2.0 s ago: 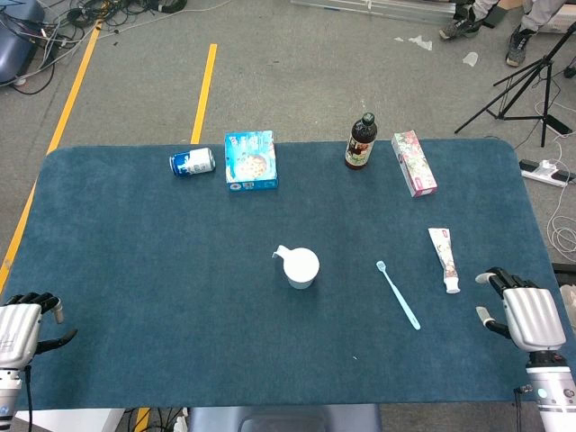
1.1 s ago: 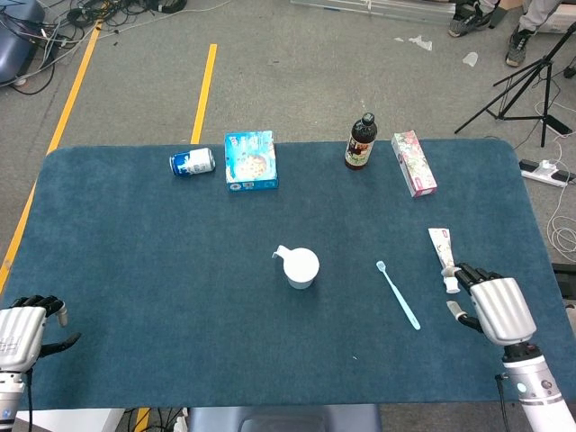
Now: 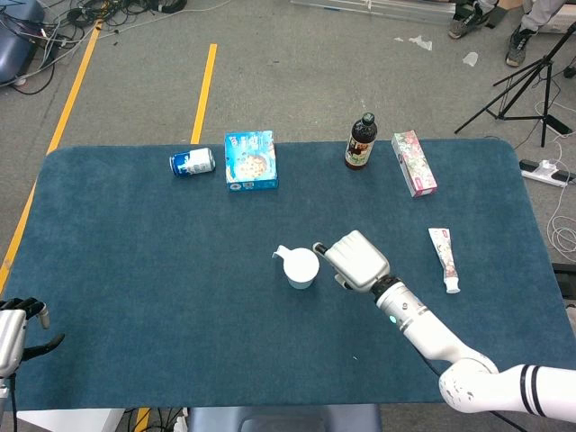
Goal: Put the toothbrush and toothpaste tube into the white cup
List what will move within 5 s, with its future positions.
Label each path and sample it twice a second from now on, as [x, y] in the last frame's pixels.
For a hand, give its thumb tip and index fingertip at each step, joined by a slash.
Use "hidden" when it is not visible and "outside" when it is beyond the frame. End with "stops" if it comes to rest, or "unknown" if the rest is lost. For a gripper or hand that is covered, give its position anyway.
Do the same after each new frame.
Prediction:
white cup with handle: [299, 266] [299, 266] [299, 266] [301, 266] [301, 261] [312, 262] [337, 277] [364, 284] [376, 289] [376, 291] [374, 293]
right robot hand: [337, 276]/[315, 248] [326, 287]/[304, 263] [315, 286]/[294, 264] [310, 285]/[297, 269] [309, 282]/[301, 267] [321, 286]/[313, 269] [344, 300]/[338, 283] [369, 306]/[364, 289] [380, 310]/[373, 293] [384, 311]/[374, 293] [386, 315]/[371, 292]

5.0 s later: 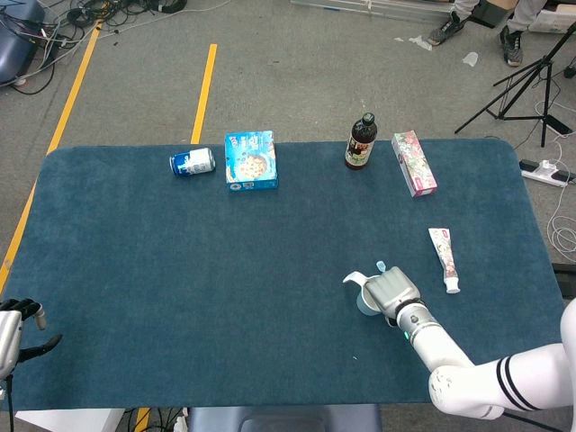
light blue toothbrush: [399, 295] [399, 295] [399, 295] [399, 295] [399, 295] [399, 295] [399, 295] [399, 295] [398, 291] [404, 287] [407, 286]
right robot hand: [386, 315]/[371, 292] [383, 317]/[364, 286] [385, 319]/[357, 280] [434, 355]/[401, 311] [450, 347]/[424, 313] [441, 345]/[417, 314] [430, 346]/[407, 317] [425, 345]/[401, 317] [433, 335]/[411, 307] [445, 314]/[427, 285] [436, 298]/[424, 276]

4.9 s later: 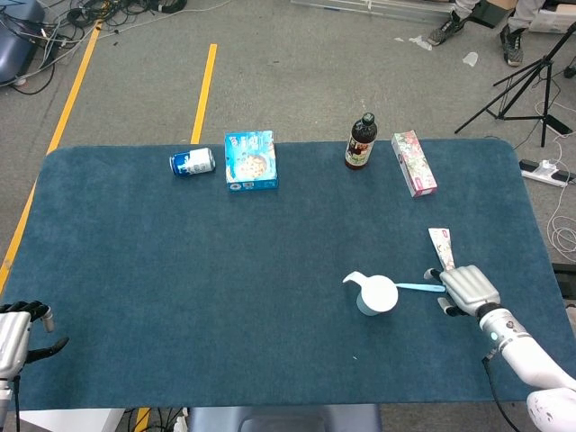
light blue toothbrush: [407, 286] [407, 286] [407, 286] [407, 286] [407, 286] [407, 286] [407, 287] [407, 284] [411, 277] [421, 273] [428, 277]
right robot hand: [439, 300]/[426, 276] [425, 293]/[417, 274] [422, 294]/[417, 279] [423, 294]/[419, 280] [423, 293]/[419, 281] [422, 292]/[420, 283] [422, 291]/[421, 284] [422, 288]/[421, 280] [427, 282]/[427, 273] [440, 279]/[440, 270] [448, 283]/[447, 274]

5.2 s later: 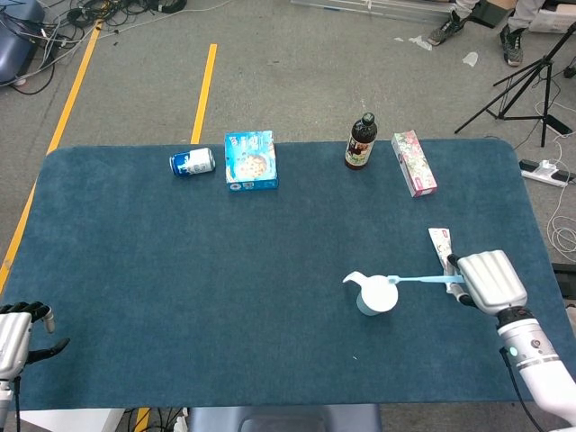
white cup with handle: [374, 293] [374, 293] [374, 293] [372, 293] [366, 294] stops
light blue toothbrush: [430, 279] [420, 288] [403, 291] [393, 290] [385, 291] stops
right robot hand: [452, 284]/[450, 275] [442, 293]/[439, 283] [425, 294]/[421, 284] [414, 292]/[411, 282] [404, 291]/[401, 281] [396, 293]/[383, 265] [387, 289]/[369, 254] [401, 270]/[384, 230] [460, 285]/[451, 241] [482, 303]/[482, 260] [482, 306]/[484, 267]

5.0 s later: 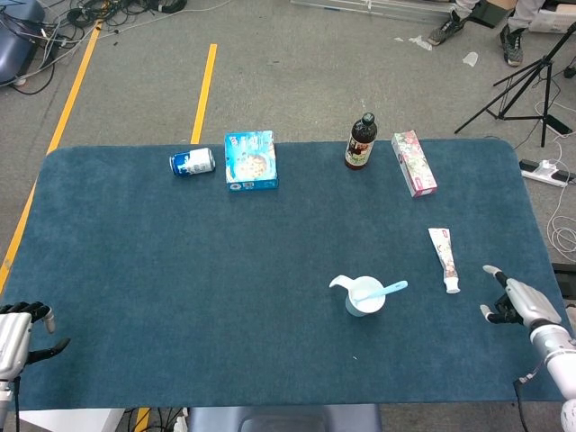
white toothpaste tube: [445, 259] [443, 259] [430, 257] [416, 255] [410, 250] stops
right robot hand: [482, 306]/[484, 267] [458, 309]/[458, 271] [435, 311]/[433, 273] [426, 309]/[423, 270] [436, 306]/[433, 267] [429, 307]/[426, 270] [417, 309]/[413, 272] [406, 308]/[402, 271] [395, 306]/[390, 269] [417, 292]/[416, 258] [422, 270]/[409, 232]

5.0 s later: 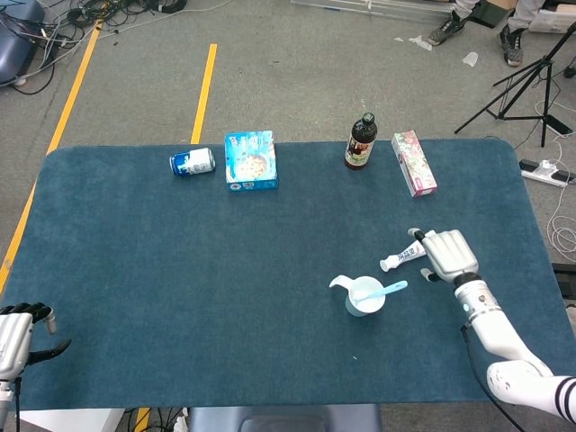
white toothpaste tube: [413, 251] [413, 251] [413, 251] [413, 251] [413, 251] [414, 252] [415, 253] [415, 250] [414, 246] [406, 240] [383, 246]
right robot hand: [422, 270]/[409, 232] [409, 268]/[398, 236] [410, 266]/[399, 238] [411, 265]/[402, 240] [406, 266]/[399, 244] [403, 266]/[398, 249] [405, 265]/[401, 251] [406, 261]/[404, 246] [407, 254]/[407, 237] [405, 249]/[406, 231] [386, 259]/[386, 239]

